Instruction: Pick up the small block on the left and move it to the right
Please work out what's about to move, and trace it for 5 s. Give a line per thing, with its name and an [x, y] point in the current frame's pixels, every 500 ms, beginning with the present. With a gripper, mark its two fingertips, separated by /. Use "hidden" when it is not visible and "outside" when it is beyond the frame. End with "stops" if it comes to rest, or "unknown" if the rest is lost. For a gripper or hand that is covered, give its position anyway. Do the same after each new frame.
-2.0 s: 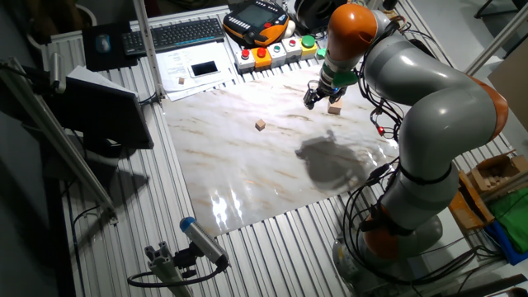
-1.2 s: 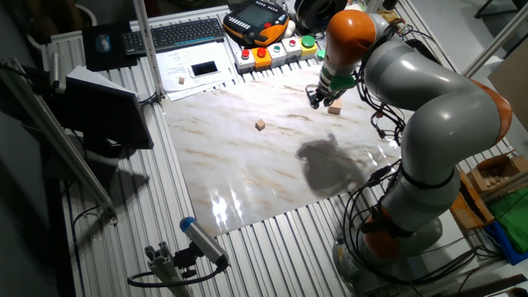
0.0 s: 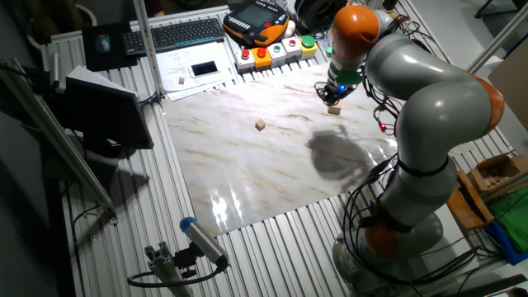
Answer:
gripper: [327, 104]/[328, 104] [331, 102]/[331, 102] [337, 101]/[337, 101] [341, 102]/[341, 102] [337, 104]/[337, 104] [337, 103]/[337, 103] [337, 103]/[337, 103] [336, 101]/[336, 101] [330, 100]/[338, 100] [329, 99]/[343, 100] [327, 99]/[345, 101]

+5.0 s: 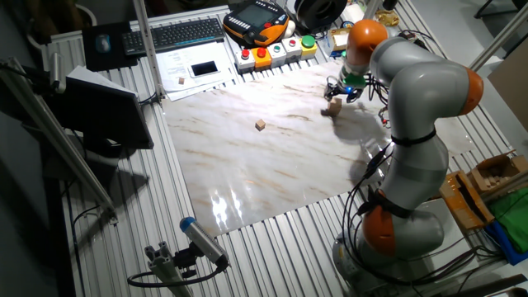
larger wooden block: [335, 106] [335, 106] [335, 106] [335, 106] [335, 106] [335, 106] [336, 106] [335, 103] [330, 102] [325, 104] [320, 107]
gripper: [327, 99]/[345, 101] [326, 100]/[344, 101] [325, 100]/[343, 102] [324, 101]/[342, 103] [324, 102]/[342, 105] [325, 103]/[341, 105] [327, 104]/[339, 105] [328, 101]/[339, 102] [323, 102]/[334, 101] [317, 102]/[328, 101] [309, 106]/[321, 104]

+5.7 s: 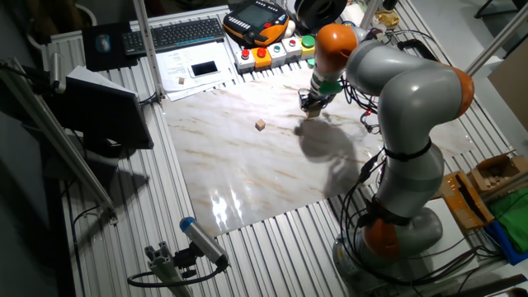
larger wooden block: [314, 111] [314, 110] [313, 110] [305, 107] [292, 103] [279, 108] [270, 114] [269, 120] [272, 125] stops
gripper: [305, 110]/[317, 107] [305, 109]/[317, 108] [305, 108]/[318, 108] [298, 104]/[310, 104] [284, 101]/[296, 100] [273, 105]/[286, 106] [261, 113]/[274, 113] [262, 117]/[274, 116] [264, 124]/[277, 123] [266, 127]/[278, 126] [265, 128]/[277, 127]

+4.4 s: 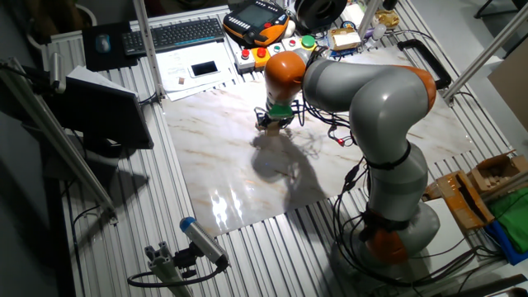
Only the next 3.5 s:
gripper: [266, 126]/[278, 126] [265, 128]/[277, 127] [264, 128]/[276, 128] [263, 127]/[277, 128] [265, 123]/[279, 124] [274, 113]/[282, 113] [286, 105]/[287, 105] [291, 101]/[291, 101]

